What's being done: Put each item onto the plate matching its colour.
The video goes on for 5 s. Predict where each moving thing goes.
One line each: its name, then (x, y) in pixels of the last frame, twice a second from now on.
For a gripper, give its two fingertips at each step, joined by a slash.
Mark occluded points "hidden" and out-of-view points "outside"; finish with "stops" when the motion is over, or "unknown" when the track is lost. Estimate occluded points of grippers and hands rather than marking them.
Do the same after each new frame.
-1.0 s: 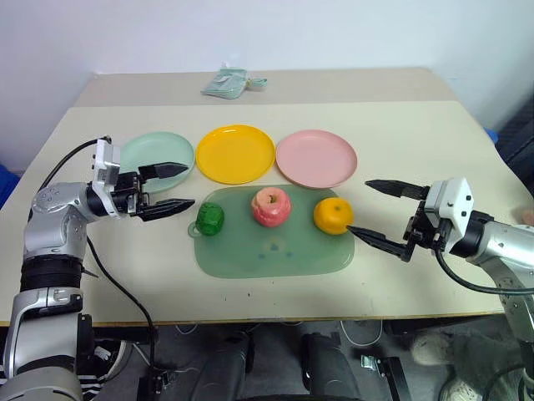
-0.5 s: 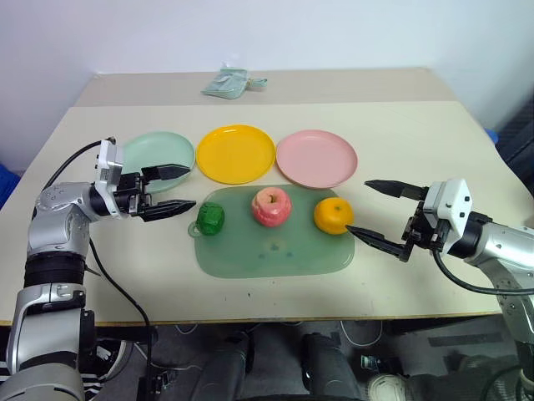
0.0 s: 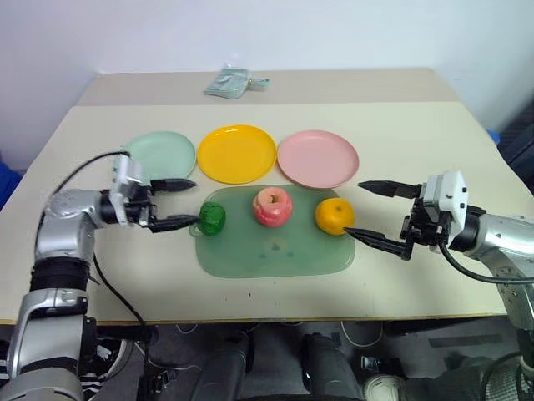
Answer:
green lime: (210, 219) (212, 217) (204, 174) (156, 144) (139, 152) (143, 141) (141, 142) (148, 141) stops
pink-red apple: (271, 206) (271, 206) (271, 206) (271, 206) (271, 206) (266, 207) (271, 206) (271, 206) (271, 207) (278, 194) (310, 139)
left gripper: (197, 184)/(200, 218) (218, 198)/(225, 231) (201, 161)/(219, 183) (149, 138)/(174, 140) (128, 146)/(164, 145) (219, 155)/(234, 180) (224, 165)/(234, 195) (221, 171)/(231, 202) (216, 185)/(222, 217) (214, 187)/(222, 221) (215, 179)/(227, 211)
right gripper: (358, 185)/(343, 228) (355, 185)/(341, 229) (358, 181)/(342, 225) (336, 152)/(314, 192) (331, 145)/(307, 184) (335, 159)/(314, 198) (337, 178)/(319, 211) (314, 164)/(295, 200) (267, 173)/(251, 206) (280, 175)/(266, 201) (313, 129)/(297, 145)

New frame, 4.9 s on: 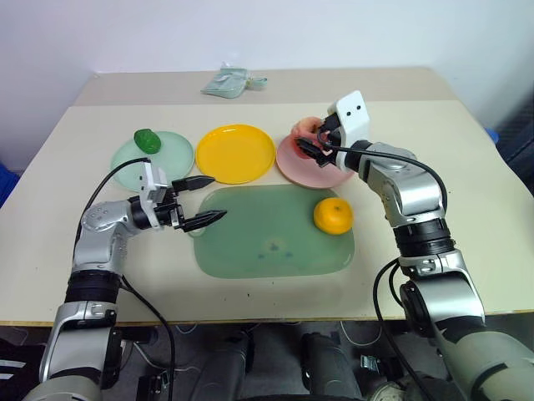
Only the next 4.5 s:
green lime: (146, 141) (146, 141) (146, 141) (146, 141) (146, 141) (146, 141) (144, 141) (133, 144) stops
pink-red apple: (310, 137) (313, 145) (316, 153) (319, 159) (319, 159) (319, 159) (318, 158) (309, 157) stops
yellow-orange citrus fruit: (333, 216) (333, 216) (333, 216) (333, 216) (333, 216) (321, 202) (266, 166) (235, 155) (238, 159) (239, 159)
left gripper: (215, 179)/(227, 211) (216, 179)/(226, 211) (216, 179)/(225, 211) (218, 179)/(225, 211) (220, 176)/(228, 208) (217, 174)/(227, 205) (207, 173)/(221, 201) (201, 172)/(219, 200) (203, 170)/(219, 199) (203, 168)/(218, 199)
right gripper: (311, 124)/(295, 140) (320, 145)/(304, 166) (330, 166)/(313, 192) (337, 182)/(320, 212) (336, 192)/(321, 221) (327, 183)/(311, 211) (273, 151)/(256, 176) (241, 142)/(227, 161) (263, 137)/(247, 165) (299, 165)/(283, 203)

